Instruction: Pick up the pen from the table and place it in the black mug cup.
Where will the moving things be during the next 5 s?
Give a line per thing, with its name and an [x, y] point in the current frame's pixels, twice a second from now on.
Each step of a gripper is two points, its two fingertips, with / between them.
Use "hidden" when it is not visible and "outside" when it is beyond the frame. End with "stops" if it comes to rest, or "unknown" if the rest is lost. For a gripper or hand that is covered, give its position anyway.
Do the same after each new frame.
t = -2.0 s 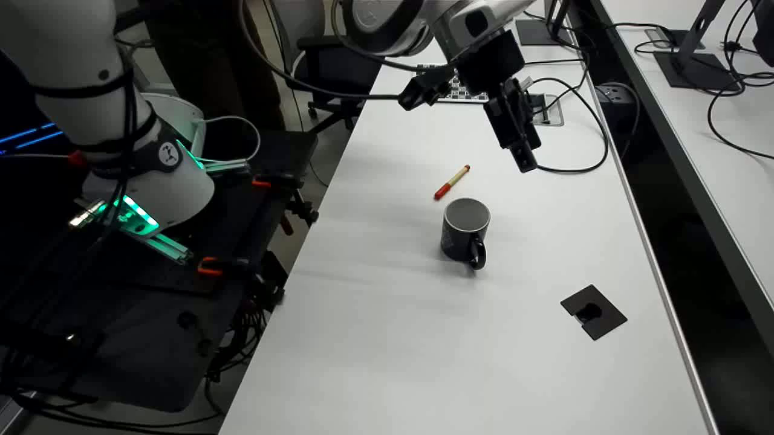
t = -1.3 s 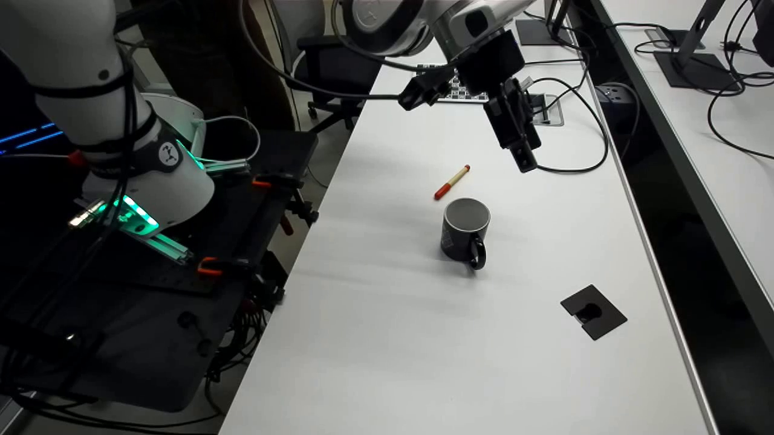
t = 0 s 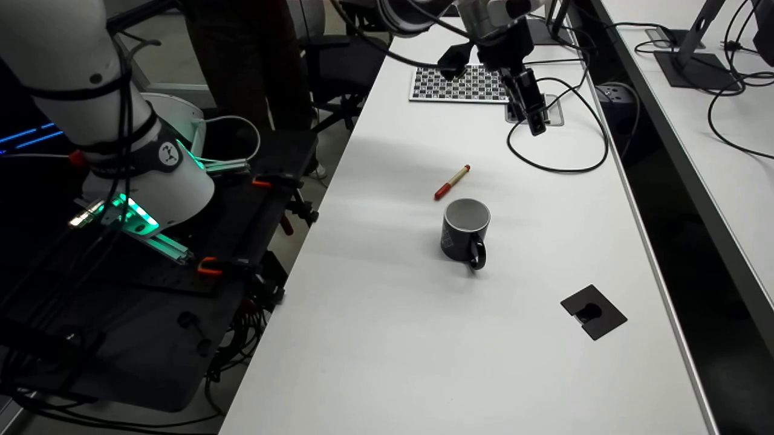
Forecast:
gripper: [540, 134]/[525, 120] [534, 140]/[513, 130] [527, 143]/[505, 133] [523, 141]/[500, 131] [522, 141]/[499, 131] [511, 136]/[482, 129] [488, 146]/[456, 139] [484, 150]/[451, 143] [483, 144]/[450, 137] [479, 153]/[448, 144] [478, 157]/[448, 148]

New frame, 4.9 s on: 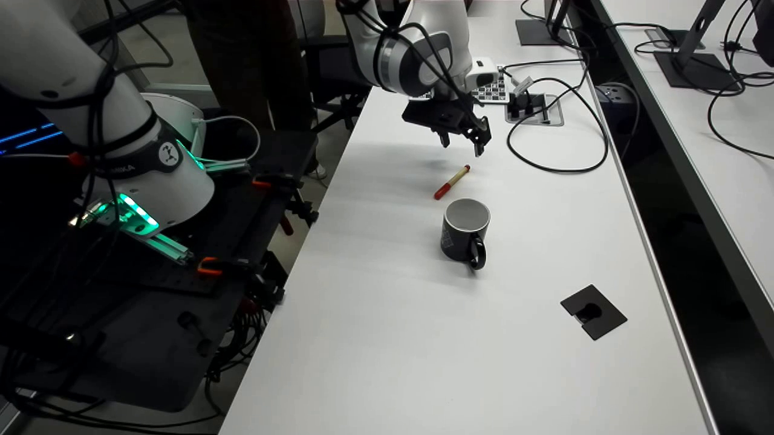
gripper: [478, 154]/[448, 146] [476, 165]/[446, 156] [472, 160]/[443, 151] [474, 171]/[445, 161] [477, 173]/[449, 163] [472, 175]/[455, 168] [458, 154]/[457, 154] [465, 160]/[455, 157] [472, 172]/[442, 163] [469, 189]/[434, 180] [477, 173]/[442, 166]

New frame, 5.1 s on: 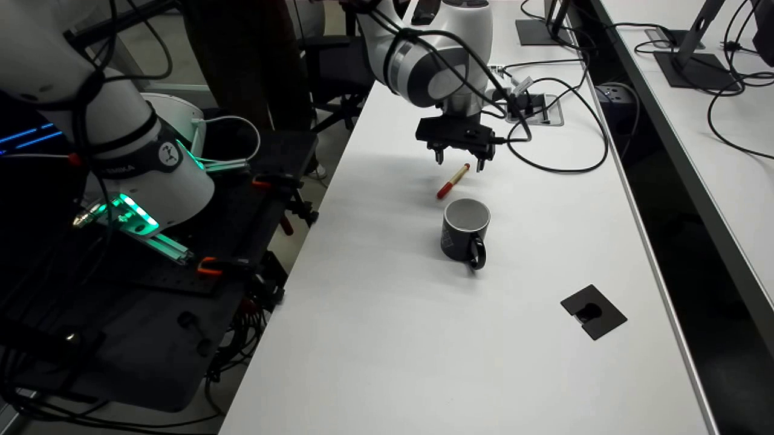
red-capped pen: [453, 181] [453, 181] [453, 181] [453, 181] [453, 181] [456, 182] [462, 179] [470, 172] [483, 169] [483, 169] [511, 145]
gripper: [478, 171]/[442, 164] [473, 164]/[440, 156] [470, 165]/[439, 155] [472, 171]/[442, 161] [473, 184]/[443, 173] [466, 182]/[454, 178] [467, 178]/[462, 177] [478, 167]/[473, 166] [489, 165]/[484, 164] [490, 165]/[485, 163] [514, 142]/[509, 141]

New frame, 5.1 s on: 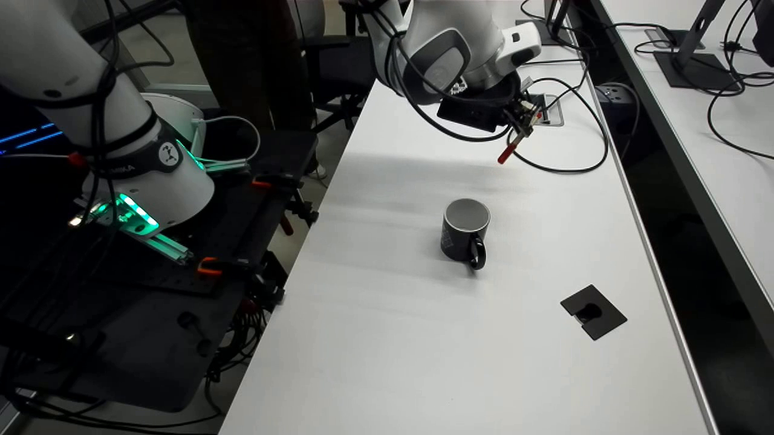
red-capped pen: [519, 138] [527, 148] [524, 149] [544, 138] [539, 145] [520, 161] [502, 177] [497, 187] [493, 197] [488, 201] [482, 217]
gripper: [527, 134]/[521, 132] [537, 146]/[532, 144] [533, 146]/[530, 143] [553, 136]/[549, 133] [556, 138]/[555, 134] [511, 176]/[512, 173] [508, 179]/[510, 175] [508, 183]/[510, 179] [501, 199]/[504, 195] [495, 205]/[499, 200] [493, 204]/[499, 199]

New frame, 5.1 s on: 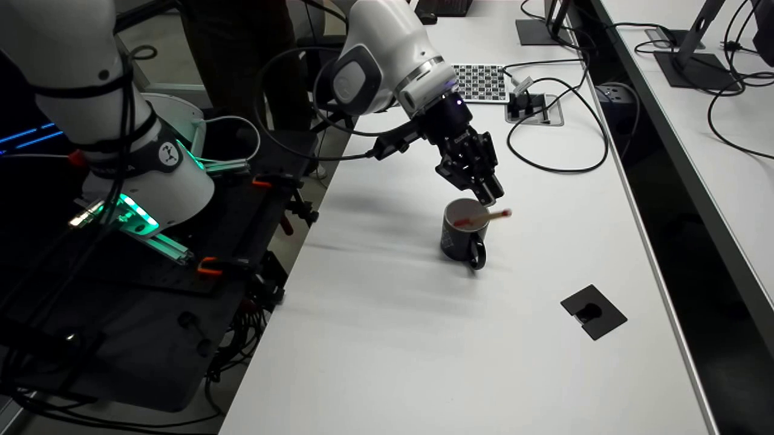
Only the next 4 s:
gripper: [492, 204]/[500, 197] [483, 203]/[504, 182] [482, 197]/[502, 175] [479, 184]/[485, 168] [470, 163]/[458, 155] [478, 134]/[452, 132] [483, 129]/[456, 124] [493, 77]/[458, 78] [470, 63]/[432, 66]

